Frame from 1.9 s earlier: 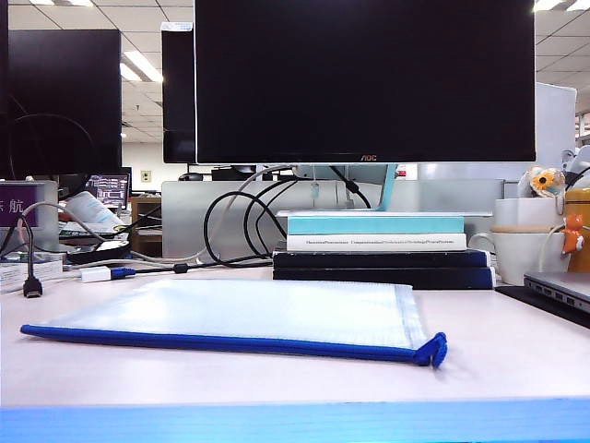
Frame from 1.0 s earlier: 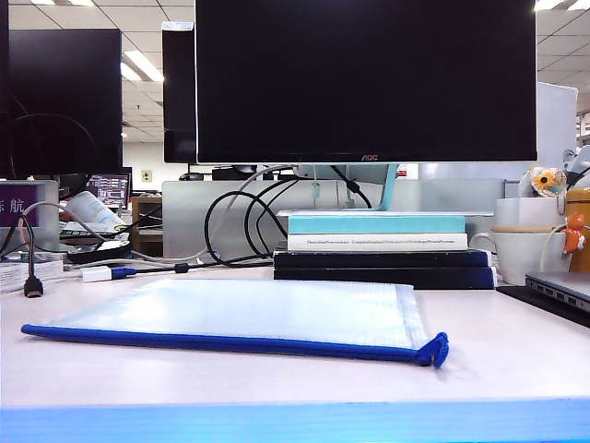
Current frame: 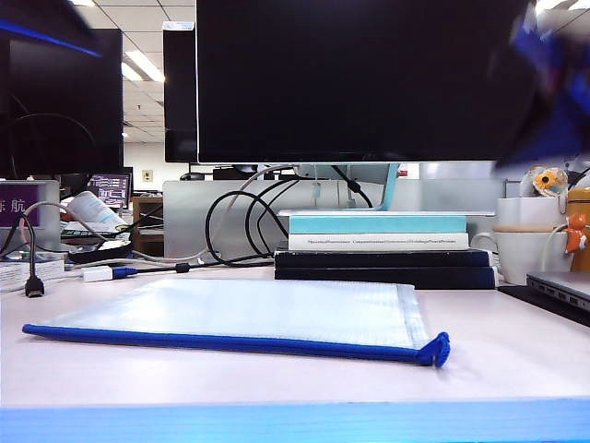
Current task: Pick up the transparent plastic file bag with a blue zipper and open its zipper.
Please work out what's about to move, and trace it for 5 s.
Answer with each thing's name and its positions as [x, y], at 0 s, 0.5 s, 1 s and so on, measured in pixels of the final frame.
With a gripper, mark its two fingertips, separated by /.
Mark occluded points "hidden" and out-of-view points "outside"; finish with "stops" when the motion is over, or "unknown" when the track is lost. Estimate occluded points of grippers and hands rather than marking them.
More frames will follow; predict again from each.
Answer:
transparent file bag with blue zipper: [257, 317] [257, 317] [257, 317] [228, 310] [185, 274] [205, 214] [190, 199] [184, 182] [214, 230] [171, 197] [167, 176]
left gripper: [102, 48]/[100, 56] [188, 88]/[170, 96] [191, 90]/[173, 97] [194, 89]/[171, 97] [217, 84]/[158, 97] [209, 39]/[194, 26] [232, 51]/[237, 81] [258, 36]/[250, 71] [301, 58]/[280, 62] outside outside
right gripper: [493, 164]/[498, 170] [424, 274]/[446, 294] [407, 298]/[432, 320] [384, 310]/[392, 314] [349, 209]/[354, 213] [332, 90]/[336, 97] [299, 58]/[304, 65] [277, 32]/[284, 39] [284, 10]/[289, 31] [297, 1]/[296, 39] [262, 1]/[267, 48]

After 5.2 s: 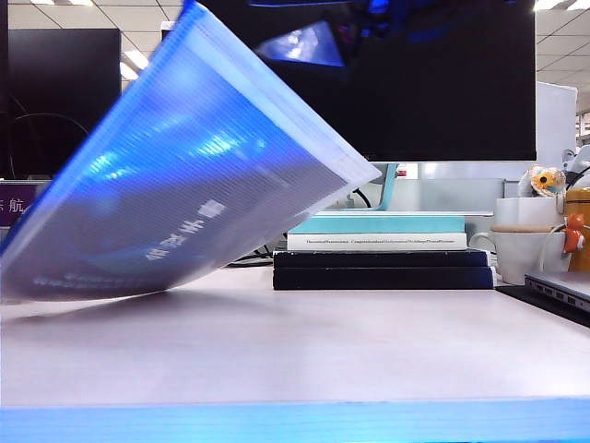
transparent file bag with blue zipper: [168, 170] [181, 167] [190, 161] [219, 162] [278, 136] [308, 78] [322, 139] [300, 223] [300, 330] stops
left gripper: outside outside outside outside [179, 14]/[164, 16] [115, 90]/[107, 94] [117, 123]/[95, 131] [107, 47]/[48, 74] [105, 22]/[56, 48] [92, 0]/[53, 10] outside
right gripper: [247, 2]/[255, 51] [222, 1]/[237, 37] [201, 17]/[218, 28] [237, 30]/[244, 31] [281, 0]/[288, 0] outside outside [327, 103]/[338, 105] [369, 122]/[389, 138] outside outside

